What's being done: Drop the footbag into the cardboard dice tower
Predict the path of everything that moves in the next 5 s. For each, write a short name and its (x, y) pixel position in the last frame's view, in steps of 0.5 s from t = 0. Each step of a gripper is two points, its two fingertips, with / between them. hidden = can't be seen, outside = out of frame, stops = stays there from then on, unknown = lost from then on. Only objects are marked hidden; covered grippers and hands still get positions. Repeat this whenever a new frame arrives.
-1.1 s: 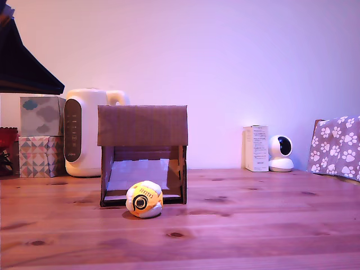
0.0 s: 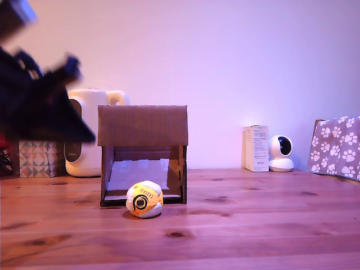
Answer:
yellow and white footbag: (144, 199) (144, 199) (144, 199) (144, 199) (144, 199) (144, 199) (144, 165) (129, 98) (134, 54) (139, 59) (144, 104)
gripper: (94, 140)/(94, 140) (100, 169)/(100, 168) (100, 163)/(138, 148) (119, 188)/(160, 182) (127, 204)/(166, 202) (142, 205)/(155, 204) (148, 168)/(155, 167) (134, 103)/(142, 100) (138, 52)/(145, 48) (152, 78)/(157, 76) (150, 90)/(156, 88)

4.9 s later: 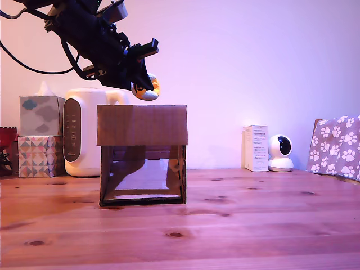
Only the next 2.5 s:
yellow and white footbag: (145, 87) (141, 172) (141, 196) stops
gripper: (150, 90)/(156, 88) (142, 88)/(166, 79) (143, 61)/(149, 59) (133, 49)/(133, 49) (84, 61)/(84, 61) (12, 78)/(12, 78)

